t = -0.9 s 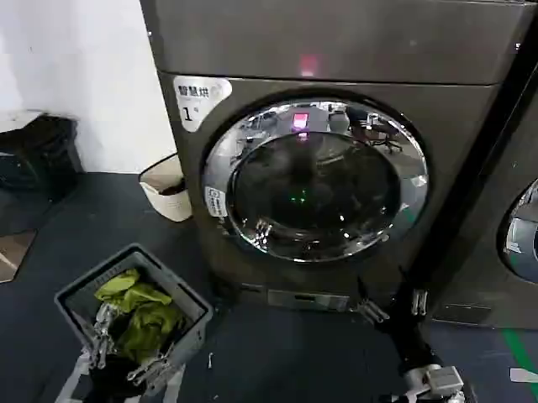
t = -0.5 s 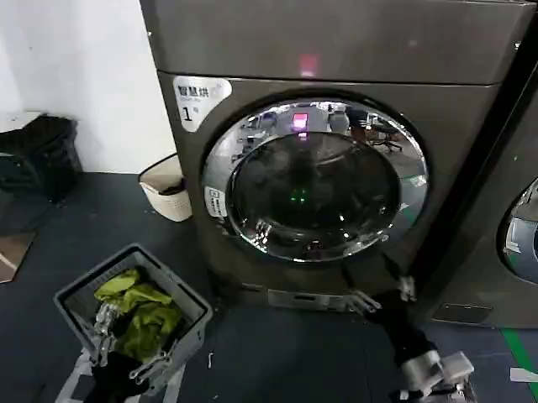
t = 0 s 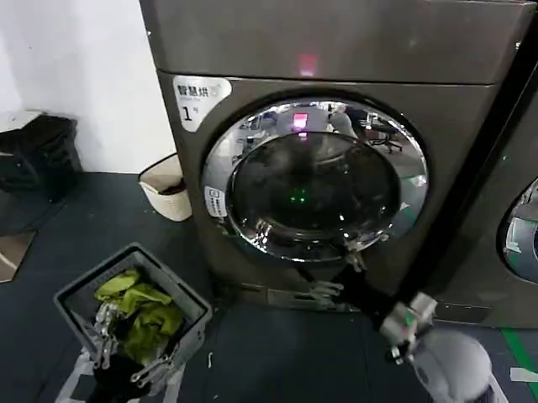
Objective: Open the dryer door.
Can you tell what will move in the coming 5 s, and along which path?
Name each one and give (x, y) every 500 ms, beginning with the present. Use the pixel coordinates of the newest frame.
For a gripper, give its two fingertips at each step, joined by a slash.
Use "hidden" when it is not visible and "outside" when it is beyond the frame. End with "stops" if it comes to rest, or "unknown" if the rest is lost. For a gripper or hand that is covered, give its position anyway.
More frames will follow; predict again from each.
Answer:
round dryer door with chrome rim: (315, 181) (315, 181) (315, 181) (315, 181) (314, 188) (313, 200) (312, 212) (320, 233) (327, 245) (376, 273) (457, 297)
left gripper: (117, 322)/(177, 338) (116, 323)/(176, 340) (115, 323)/(176, 340) (115, 322)/(176, 339) (117, 306)/(171, 322) (120, 280)/(164, 295) (123, 254)/(157, 268) (170, 241)/(189, 261) (233, 249)/(244, 278) (299, 270)/(308, 307) (372, 293)/(384, 337)
right gripper: (296, 267)/(331, 242) (255, 246)/(288, 219) (224, 234)/(254, 206) (209, 228)/(238, 203) (206, 246)/(231, 216) (212, 279)/(230, 240) (219, 311)/(229, 264) (257, 353)/(268, 299) (344, 342)/(368, 300) outside outside

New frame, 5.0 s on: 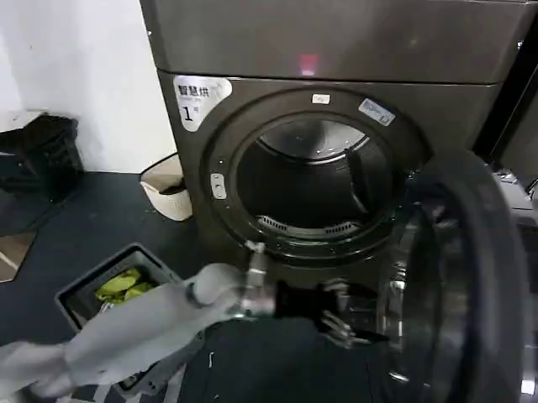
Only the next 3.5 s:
round dryer door with chrome rim: (462, 298) (498, 289) (509, 272) (509, 253) (507, 248) stops
left gripper: (377, 295)/(389, 339) (442, 313)/(456, 361) (481, 289)/(505, 334) (476, 273)/(499, 319) (379, 257)/(399, 296) (285, 269)/(295, 306) (194, 286)/(194, 321) (128, 299)/(119, 332)

